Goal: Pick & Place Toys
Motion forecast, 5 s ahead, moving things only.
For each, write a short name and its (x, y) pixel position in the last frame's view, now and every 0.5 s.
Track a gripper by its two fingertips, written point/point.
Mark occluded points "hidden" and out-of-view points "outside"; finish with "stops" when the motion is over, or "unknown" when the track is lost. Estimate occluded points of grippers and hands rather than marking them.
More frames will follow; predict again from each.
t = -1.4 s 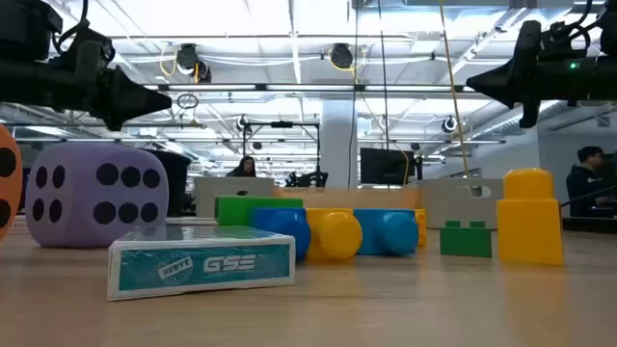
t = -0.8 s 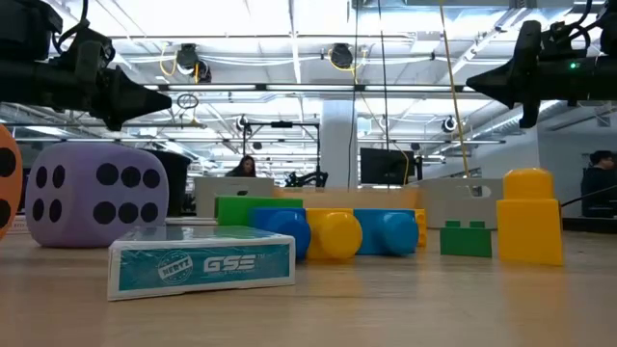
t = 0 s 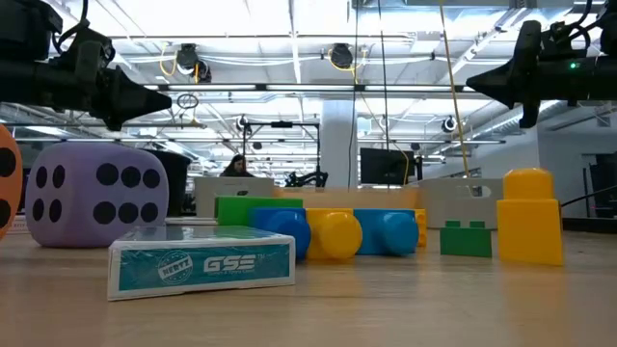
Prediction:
robot's left gripper: (176, 106)/(175, 103) (176, 105)/(175, 103) (176, 105)/(175, 103) (176, 89)/(176, 86) (150, 13)/(148, 7) (139, 0)/outside outside (195, 14)/(194, 2) (192, 52)/(190, 22) (202, 54)/(205, 20) (210, 66)/(215, 35)
robot's right gripper: (465, 94)/(465, 94) (464, 90)/(464, 90) (443, 72)/(443, 72) (386, 48)/(386, 48) (349, 52)/(349, 52) (348, 55)/(348, 55) (348, 55)/(348, 55) (348, 55)/(348, 55) (344, 44)/(346, 54) (340, 12)/(342, 51) (341, 32)/(350, 67)

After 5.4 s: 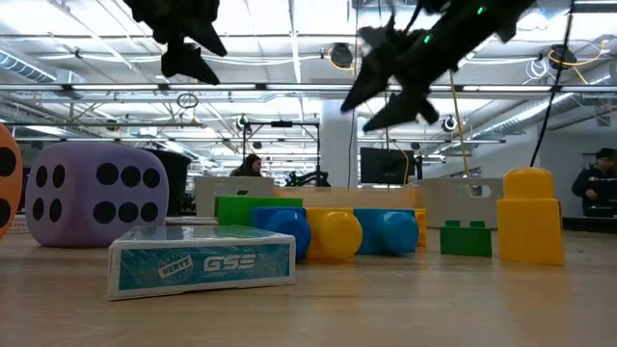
robot's left gripper: (220, 85)/(226, 57) (223, 87)/(229, 57) (229, 82)/(235, 51) (228, 82)/(235, 52) (228, 82)/(235, 52) (228, 82)/(235, 52) (228, 82)/(235, 52) (228, 82)/(235, 52) (228, 83)/(235, 53) (229, 83)/(235, 54) (235, 80)/(243, 54)
robot's right gripper: (343, 114)/(363, 132) (361, 181)/(386, 189) (367, 198)/(393, 208) (365, 219)/(391, 228) (369, 225)/(391, 231) (371, 223)/(381, 226) (357, 197)/(358, 197) (311, 139)/(314, 145) (293, 77)/(293, 104) (295, 94)/(293, 99) (338, 176)/(323, 174)

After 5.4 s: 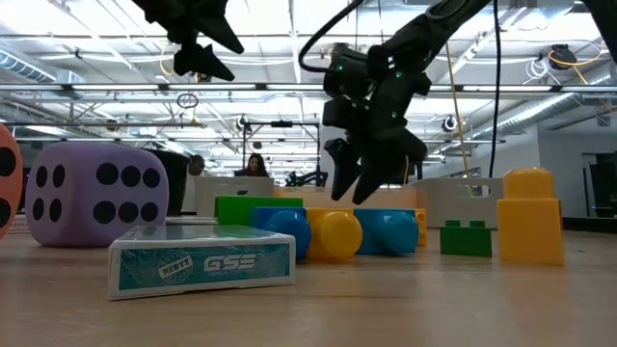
small green toy block: hidden hidden hidden hidden hidden hidden hidden (346, 217) (340, 210) (321, 171) (301, 82)
robot's left gripper: (235, 80)/(243, 54) (235, 80)/(243, 54) (234, 81)/(242, 55) (234, 81)/(242, 55) (234, 81)/(242, 55) (234, 81)/(242, 55) (234, 81)/(243, 55) (234, 81)/(243, 55) (234, 81)/(243, 55) (234, 81)/(243, 55) (247, 68)/(256, 41)
robot's right gripper: (353, 203)/(334, 200) (347, 215)/(332, 208) (359, 220)/(347, 215) (365, 191)/(351, 188) (361, 201)/(345, 197) (361, 218)/(346, 213) (362, 223)/(348, 219) (354, 221)/(347, 218) (347, 218)/(347, 218) (336, 203)/(336, 202) (300, 82)/(300, 83)

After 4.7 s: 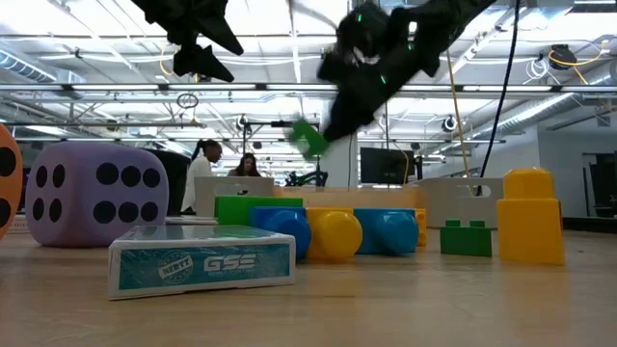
small green toy block: (308, 139) (294, 33) (293, 18) (291, 3) (291, 0) (291, 0) (291, 0) (291, 0) (291, 0) (290, 3) (286, 13)
robot's left gripper: (234, 81)/(243, 55) (260, 49)/(268, 21) (276, 12)/outside (300, 14)/outside (307, 8)/outside (307, 7)/outside (307, 1)/outside outside outside outside (299, 14)/outside
robot's right gripper: (313, 151)/(313, 151) (293, 46)/(293, 47) (288, 11)/(288, 12) outside/(288, 0) (288, 0)/(288, 1) (288, 0)/(288, 1) (288, 0)/(288, 1) (288, 1)/(288, 2) outside/(288, 4) outside/(290, 16) outside/(308, 16)

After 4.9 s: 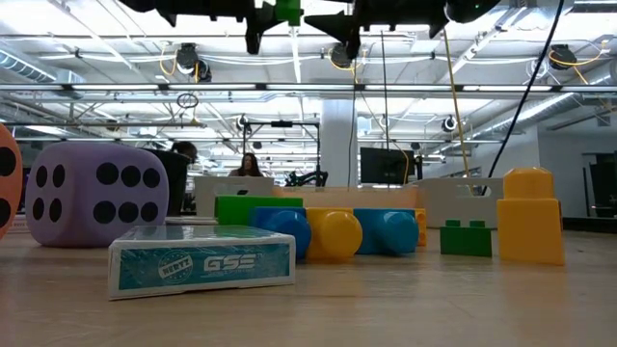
small green toy block: (287, 9) (283, 30) (279, 52) (296, 110) (298, 151) (299, 163) hidden hidden hidden hidden hidden
robot's left gripper: (303, 9)/outside (280, 31)/(282, 17) (293, 59)/(296, 49) (309, 122)/(316, 115) (309, 158)/(316, 153) (307, 170)/(312, 166) (313, 180)/(316, 178) (308, 197)/(311, 194) (305, 202)/(307, 200) stops
robot's right gripper: outside/(304, 17) outside/(310, 8) (339, 47)/(344, 65) (377, 108)/(386, 114) (405, 139)/(415, 146) stops

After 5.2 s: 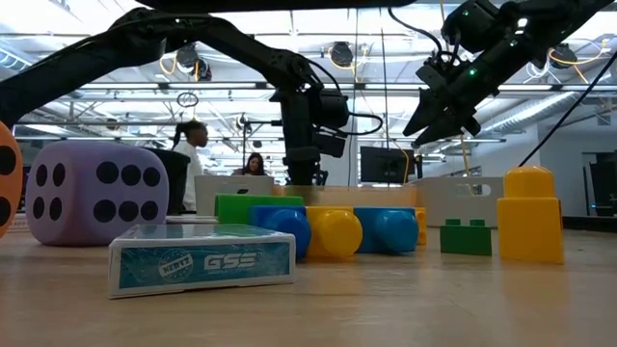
robot's left gripper: (303, 203)/(303, 202) (305, 201)/(306, 200) (306, 201)/(307, 202) (306, 202)/(306, 202) (304, 201)/(304, 202) (318, 119)/(325, 109) outside (302, 24)/outside (241, 45)/(243, 10) (205, 63)/(214, 19) (249, 61)/(261, 6)
robot's right gripper: (404, 136)/(415, 144) (404, 136)/(415, 144) (404, 136)/(415, 144) (404, 136)/(415, 144) (404, 136)/(415, 144) (404, 136)/(415, 144) (400, 130)/(411, 141) (378, 92)/(387, 110) (367, 60)/(374, 85) (363, 53)/(364, 81) (535, 38)/(498, 79)

